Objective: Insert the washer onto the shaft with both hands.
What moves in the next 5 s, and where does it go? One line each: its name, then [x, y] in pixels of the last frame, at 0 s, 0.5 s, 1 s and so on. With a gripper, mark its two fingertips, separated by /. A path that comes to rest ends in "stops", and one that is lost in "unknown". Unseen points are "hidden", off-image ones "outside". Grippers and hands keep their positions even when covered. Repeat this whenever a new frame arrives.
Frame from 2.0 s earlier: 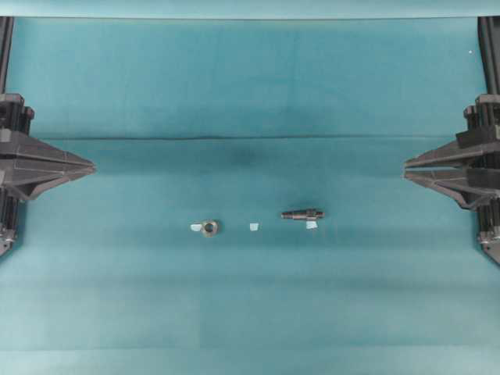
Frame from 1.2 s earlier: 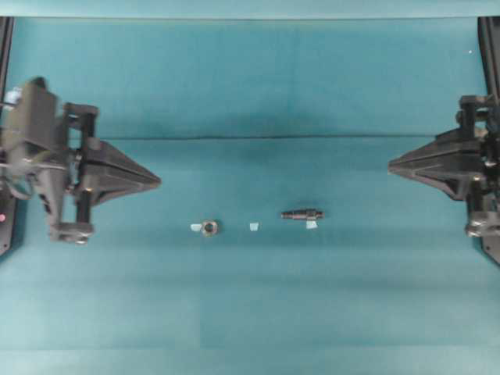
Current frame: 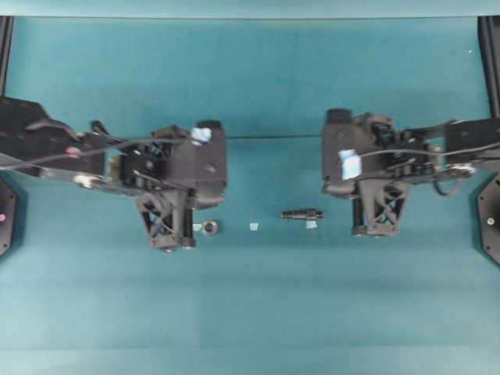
robot's left gripper: [220, 201]/[220, 203] [216, 208]/[216, 210] [215, 213]/[215, 214] [213, 195]/[214, 236] [214, 198]/[215, 240] [214, 207]/[215, 248] [213, 203]/[214, 244] [213, 206]/[214, 247] [215, 209]/[215, 250] [215, 210]/[215, 251] [214, 220]/[214, 240]
robot's right gripper: [326, 187]/[326, 187] [320, 197]/[320, 197] [314, 201]/[314, 199] [316, 224]/[312, 183] [313, 229]/[309, 182] [307, 231]/[305, 186] [312, 233]/[310, 188] [312, 234]/[309, 189] [311, 234]/[308, 190] [310, 234]/[308, 190] [310, 225]/[308, 200]

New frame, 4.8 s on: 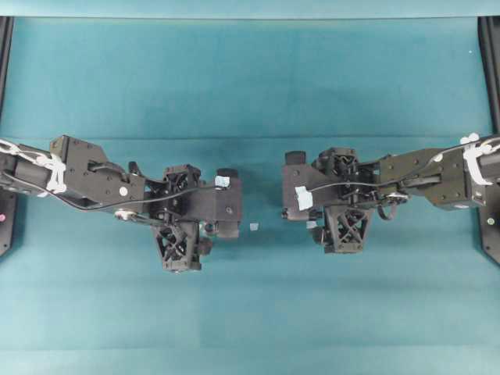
metal ring washer: [209, 228] [209, 228] [209, 228] [209, 228] hidden [214, 215] [226, 202] [238, 208] [250, 213] [258, 215] [262, 216]
dark threaded metal shaft: [302, 215] [302, 214] [302, 214] [302, 214] [300, 211] [302, 205] [303, 216] [298, 218] [293, 221] [287, 221] [284, 221]
robot's left gripper: [215, 212]/[215, 248] [212, 222]/[212, 239] [212, 222]/[212, 239] [212, 222]/[212, 239] [209, 212]/[210, 230] [217, 205]/[218, 223] [226, 191]/[228, 209] [233, 191]/[235, 209] [249, 199]/[251, 217] [260, 204]/[262, 222] [261, 205]/[263, 223]
robot's right gripper: [310, 229]/[308, 194] [309, 213]/[309, 210] [309, 213]/[309, 209] [309, 213]/[309, 210] [306, 209]/[306, 206] [308, 206]/[309, 202] [310, 219]/[310, 215] [302, 225]/[302, 221] [298, 226]/[298, 222] [293, 225]/[293, 222] [287, 224]/[287, 221]

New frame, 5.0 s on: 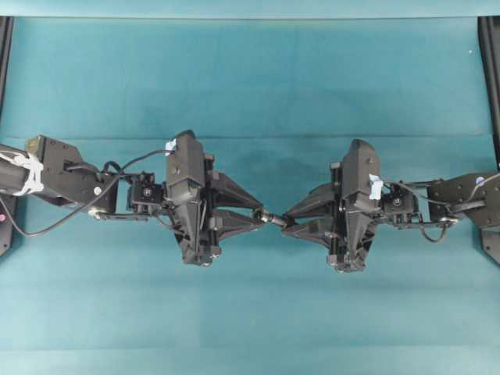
metal ring washer: [262, 216] [264, 216] [268, 216] [275, 214] [275, 215] [273, 218] stops
robot's left gripper: [261, 205]/[263, 223] [265, 206]/[267, 223] [270, 207]/[272, 224] [278, 208]/[280, 225] [276, 210]/[278, 228] [274, 212]/[276, 229] [274, 214]/[276, 231] [273, 213]/[275, 231] [276, 213]/[277, 231] stops

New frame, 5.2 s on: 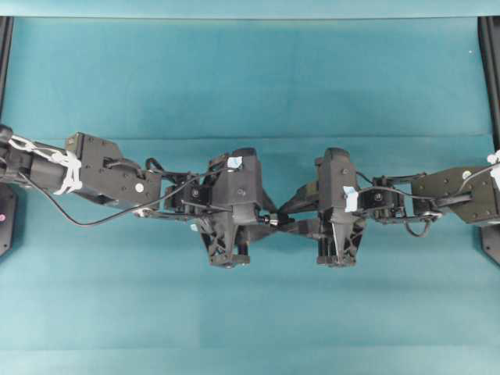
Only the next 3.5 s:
robot's left gripper: [279, 206]/[281, 233] [283, 197]/[285, 237] [251, 185]/[253, 226] [210, 183]/[211, 224] stops

